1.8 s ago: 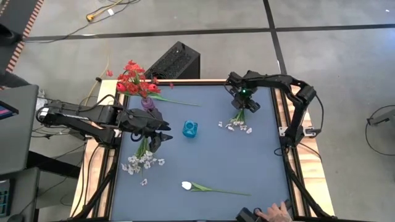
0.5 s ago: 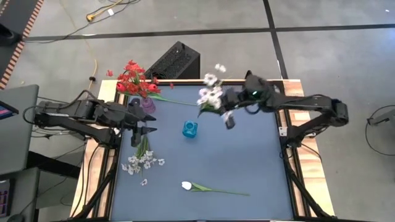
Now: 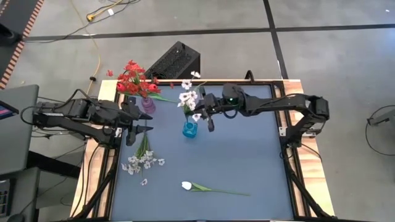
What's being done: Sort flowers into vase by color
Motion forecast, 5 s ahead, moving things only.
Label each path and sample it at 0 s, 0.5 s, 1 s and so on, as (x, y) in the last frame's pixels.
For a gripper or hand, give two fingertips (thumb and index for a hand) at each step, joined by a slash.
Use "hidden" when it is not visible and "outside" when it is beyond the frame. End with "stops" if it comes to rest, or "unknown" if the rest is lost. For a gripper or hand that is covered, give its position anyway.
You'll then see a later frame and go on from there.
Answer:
small white blossom bunch: (189, 101) (186, 104) (190, 106) (195, 111) (198, 112) stops
robot's right gripper: (185, 114)/(185, 113) (184, 116)/(184, 115) (187, 119)/(187, 116) (191, 123)/(190, 115) (208, 128)/(206, 120) (215, 120)/(213, 111) (213, 97)/(212, 88) (194, 73)/(199, 68) (193, 100)/(197, 95) (194, 106)/(197, 99) (193, 107)/(196, 100)

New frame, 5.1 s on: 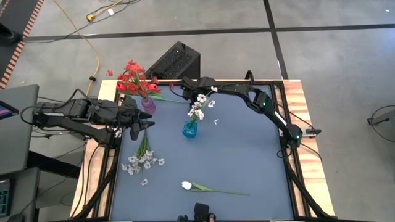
human hand: outside outside (220, 221)/(215, 215) (222, 221)/(217, 215) (228, 221)/(224, 215) outside outside outside outside (223, 221)/(220, 215) outside
robot's right gripper: (194, 107)/(197, 100) (199, 105)/(199, 103) (202, 106)/(202, 104) (205, 106)/(205, 105) (211, 107)/(211, 105) (201, 96)/(201, 95) (208, 101)/(208, 100) (201, 96)/(202, 95) (201, 105)/(202, 100) (198, 105)/(200, 99) (201, 105)/(202, 103)

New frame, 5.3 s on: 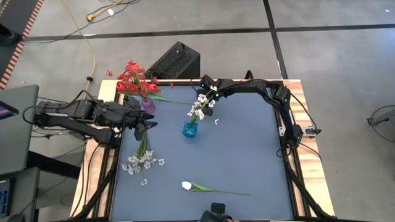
white tulip: (169, 100) (183, 101) (208, 101) (218, 101) (219, 99) (219, 95) (222, 72) (226, 56) (207, 71) (191, 79) (177, 87)
robot's left gripper: (154, 117)/(157, 123) (154, 117)/(157, 123) (154, 116)/(157, 122) (154, 116)/(157, 122) (156, 119)/(158, 125) (156, 119)/(158, 125) (162, 114)/(162, 122) (177, 110)/(176, 120) (188, 103)/(186, 112) (188, 107)/(186, 116) (188, 107)/(186, 113)
robot's right gripper: (205, 106)/(205, 105) (220, 110)/(220, 110) (245, 112)/(245, 110) (228, 106)/(229, 102) (225, 111)/(227, 105) (229, 111)/(229, 111) (225, 88)/(225, 88) (228, 79)/(228, 79) (202, 103)/(202, 103) (185, 112)/(185, 112) (185, 110)/(185, 110)

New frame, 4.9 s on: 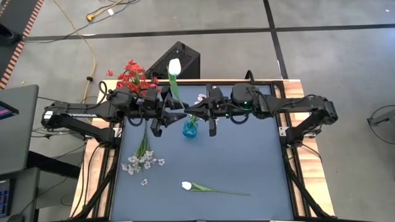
white tulip: (177, 86) (175, 88) (169, 83) (175, 89) (174, 92) (177, 94) (182, 99) (180, 104) (176, 110) (174, 117) (173, 121)
robot's left gripper: (188, 106)/(186, 114) (187, 110)/(187, 110) (179, 103)/(179, 103) (180, 102)/(180, 102) (180, 104)/(180, 104) (184, 107)/(184, 107) (190, 113)/(190, 113) (188, 112)/(189, 114) (178, 123)/(179, 126) (156, 129)/(158, 132) (148, 131)/(149, 134)
robot's right gripper: (185, 110)/(185, 110) (185, 113)/(185, 110) (192, 107)/(192, 101) (199, 100)/(200, 93) (199, 103)/(199, 96) (199, 101)/(199, 95) (199, 104)/(200, 98) (200, 107)/(200, 100) (200, 107)/(200, 101) (204, 106)/(204, 99) (204, 110)/(204, 104)

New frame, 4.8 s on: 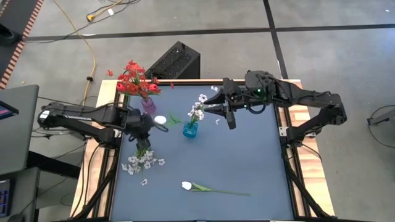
large white blossom bunch: (143, 156) (143, 156) (143, 156) (143, 156) (143, 156) (143, 156) (134, 157) (130, 160) (136, 161) (142, 163) (149, 165)
robot's left gripper: (148, 131)/(149, 135) (136, 123)/(138, 126) (134, 126)/(137, 128) (140, 130)/(143, 130) (142, 128)/(148, 129) (143, 133)/(150, 135) (145, 136)/(146, 136) (142, 138)/(143, 138) (145, 122)/(145, 122) (146, 118)/(146, 118) (165, 136)/(165, 136)
robot's right gripper: (204, 110)/(204, 104) (205, 110)/(205, 103) (205, 109)/(205, 102) (205, 108)/(205, 101) (206, 111)/(206, 104) (206, 112)/(206, 105) (206, 113)/(206, 106) (205, 112)/(205, 105) (201, 120)/(200, 111) (189, 128)/(187, 120) (175, 122)/(173, 117)

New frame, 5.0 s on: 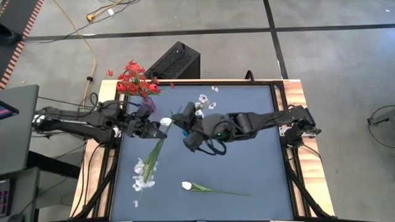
large white blossom bunch: (149, 165) (149, 168) (149, 176) (138, 140) (130, 96) (128, 84) (124, 83) (124, 79) (143, 78) (160, 79) (167, 82)
robot's left gripper: (165, 136)/(165, 136) (168, 141)/(168, 141) (168, 137)/(166, 138) (150, 118)/(143, 124) (158, 102)/(156, 112) (167, 93)/(167, 107) (158, 80)/(158, 94) (160, 88)/(160, 90) (169, 88)/(169, 88) (176, 86)/(176, 86) (184, 96)/(184, 96)
robot's right gripper: (175, 122)/(173, 117) (174, 124)/(173, 121) (177, 128)/(176, 127) (181, 124)/(181, 123) (178, 113)/(178, 112) (173, 107)/(173, 106) (172, 107)/(172, 106) (172, 107)/(171, 104) (186, 116)/(186, 106) (205, 113)/(207, 103) (216, 107)/(218, 100)

